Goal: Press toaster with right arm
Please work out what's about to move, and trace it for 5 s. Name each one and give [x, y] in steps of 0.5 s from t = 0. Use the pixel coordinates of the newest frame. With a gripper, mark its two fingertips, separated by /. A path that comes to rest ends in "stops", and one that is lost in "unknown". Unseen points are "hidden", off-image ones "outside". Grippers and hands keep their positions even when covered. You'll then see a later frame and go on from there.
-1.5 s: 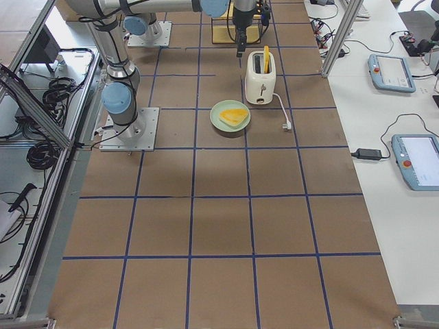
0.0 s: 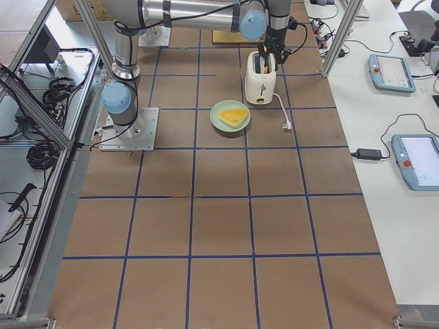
toaster lever: [263, 88] [263, 88] [263, 88] [263, 88] [263, 90] [262, 93] [262, 95] stops
black robot gripper: [270, 70]/[272, 70] [267, 77]/[269, 77] [263, 84]/[265, 84] [263, 87]/[265, 87] [263, 90]/[265, 90] [262, 93]/[264, 93] [261, 95]/[263, 95] stops

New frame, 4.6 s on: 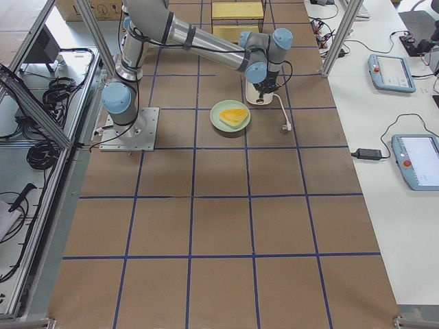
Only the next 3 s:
toaster lever: [261, 98] [261, 98] [262, 96] [262, 93] [263, 89] stops
black robot gripper: [261, 98]/[263, 98] [261, 98]/[263, 98] [260, 93]/[262, 93] [259, 84]/[261, 84] [258, 76]/[260, 76] [244, 66]/[247, 66] [233, 60]/[235, 60]

